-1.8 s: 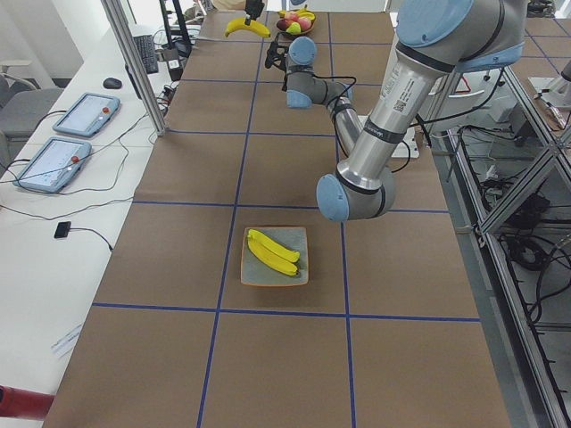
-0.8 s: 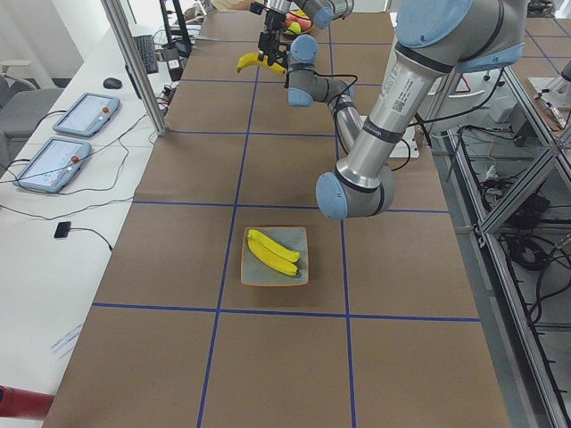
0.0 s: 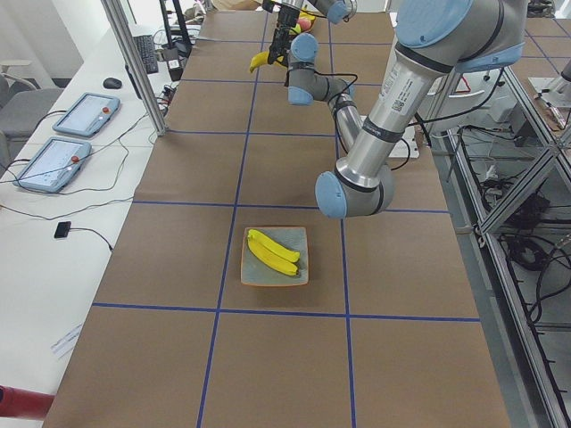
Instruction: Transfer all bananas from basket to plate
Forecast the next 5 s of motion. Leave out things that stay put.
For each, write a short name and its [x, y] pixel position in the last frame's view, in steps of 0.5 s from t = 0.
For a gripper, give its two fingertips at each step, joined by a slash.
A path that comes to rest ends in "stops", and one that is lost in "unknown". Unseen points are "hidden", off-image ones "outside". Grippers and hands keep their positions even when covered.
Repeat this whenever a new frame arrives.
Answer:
long yellow banana: [269, 60] [273, 62] [275, 66] [277, 71] [275, 101] [272, 131] [270, 162] [270, 194] [274, 217] [280, 239] [282, 244]
robot's left gripper: [288, 80]/[295, 59] [288, 78]/[295, 57] [289, 74]/[294, 60] [290, 73]/[293, 64] [290, 87]/[293, 77] [287, 128]/[290, 119] [281, 172]/[288, 165] [283, 206]/[292, 200] [288, 231]/[297, 227] [287, 242]/[299, 236] [285, 229]/[307, 218]
robot's right gripper: [273, 60]/[276, 60] [277, 61]/[280, 62] [278, 62]/[281, 62] [278, 59]/[281, 60] [272, 46]/[277, 48] [264, 42]/[268, 40] [263, 32]/[264, 26] [267, 16]/[266, 8] [273, 1]/outside outside outside

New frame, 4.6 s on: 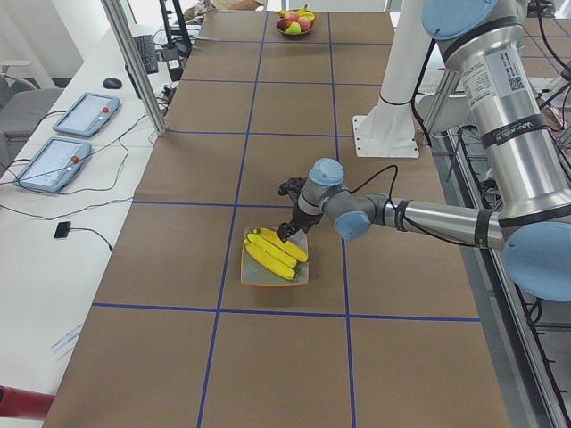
curved yellow banana: [295, 13] [295, 13] [295, 13] [295, 13] [295, 13] [295, 13] [295, 13] [295, 13] [295, 13] [293, 11] [289, 4]
robot's left gripper: [284, 241]/[302, 232] [283, 223]/[305, 211] [275, 208]/[296, 194] [274, 206]/[295, 191] [274, 205]/[295, 190] stops
robot's right gripper: outside outside outside [284, 4]/outside [285, 8]/[282, 1] [281, 10]/[281, 3] [279, 16]/[279, 7] [284, 18]/[284, 10] [285, 18]/[285, 13] [283, 16]/[282, 12] [280, 9]/[280, 4]

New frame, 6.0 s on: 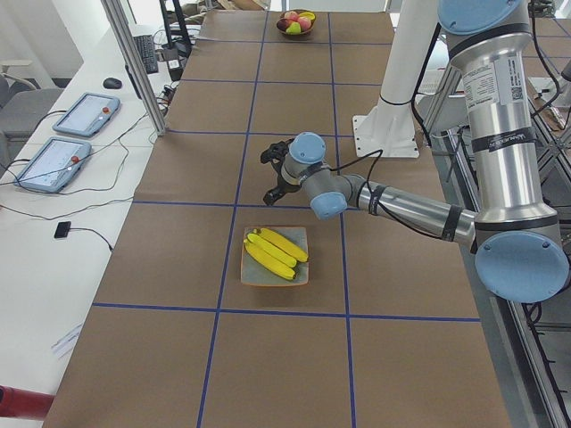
curved yellow banana: hidden hidden hidden [258, 25] [262, 37] [267, 49] [274, 60] [283, 69] [287, 69] stops
robot's left gripper: [271, 202]/[292, 189] [271, 202]/[292, 188] [268, 195]/[288, 180] [264, 158]/[278, 138] [269, 117]/[276, 95] [278, 100]/[283, 78] [284, 89]/[288, 67] [287, 87]/[290, 65] [289, 86]/[292, 65] [293, 80]/[296, 67] [295, 80]/[297, 70]
robot's right gripper: outside outside outside [242, 14]/[246, 15] [242, 26]/[247, 28] [246, 42]/[251, 43] [259, 51]/[263, 53] [268, 61]/[272, 63] [275, 61]/[278, 64] [277, 59]/[280, 62] [276, 51]/[281, 58]

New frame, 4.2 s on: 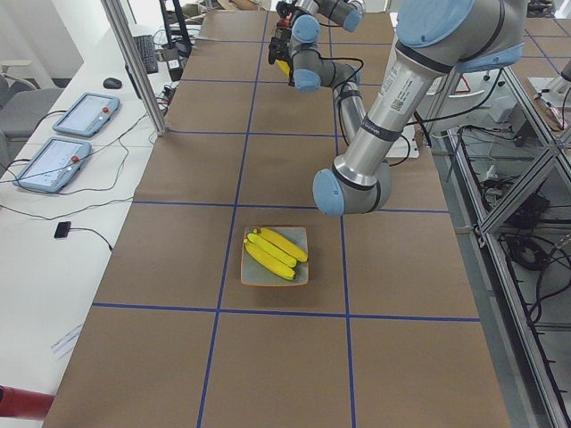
curved yellow banana: [288, 70] [289, 69] [289, 71] [288, 99] [287, 126] [286, 153] [287, 182] [287, 210] [288, 224] [289, 230] [290, 235]
robot's left gripper: [290, 85]/[294, 65] [295, 79]/[297, 67] [295, 82]/[297, 72] [293, 93]/[295, 84] [287, 124]/[289, 115] [285, 166]/[290, 158] [278, 202]/[286, 196] [279, 227]/[287, 220] [282, 235]/[289, 227] [284, 242]/[296, 229] [282, 231]/[297, 214]
robot's right gripper: [276, 60]/[280, 63] [277, 58]/[280, 61] [273, 41]/[280, 51] [259, 30]/[267, 39] [252, 32]/[259, 33] [260, 20]/[264, 16] [265, 11]/[266, 5] stops

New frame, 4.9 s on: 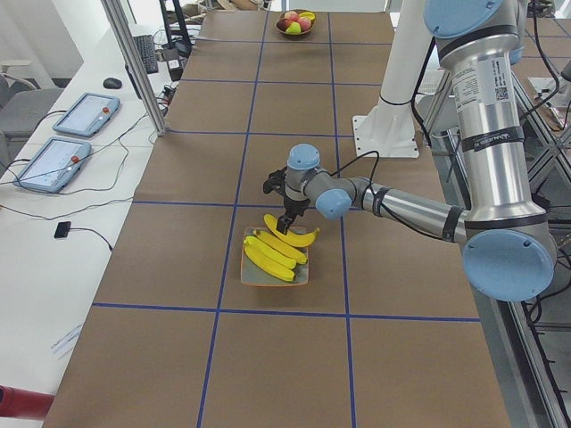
robot's left gripper: [284, 234]/[299, 216] [264, 241]/[279, 221] [264, 282]/[281, 257] [282, 309]/[294, 277] [286, 308]/[295, 276] [287, 310]/[296, 277] [294, 312]/[302, 279] [305, 321]/[311, 287] [313, 339]/[318, 305] [302, 321]/[309, 288] [298, 311]/[306, 278]
robot's right gripper: [266, 8]/[266, 3] [270, 10]/[268, 3] [278, 11]/[276, 4] [285, 6]/outside [287, 0]/outside stops

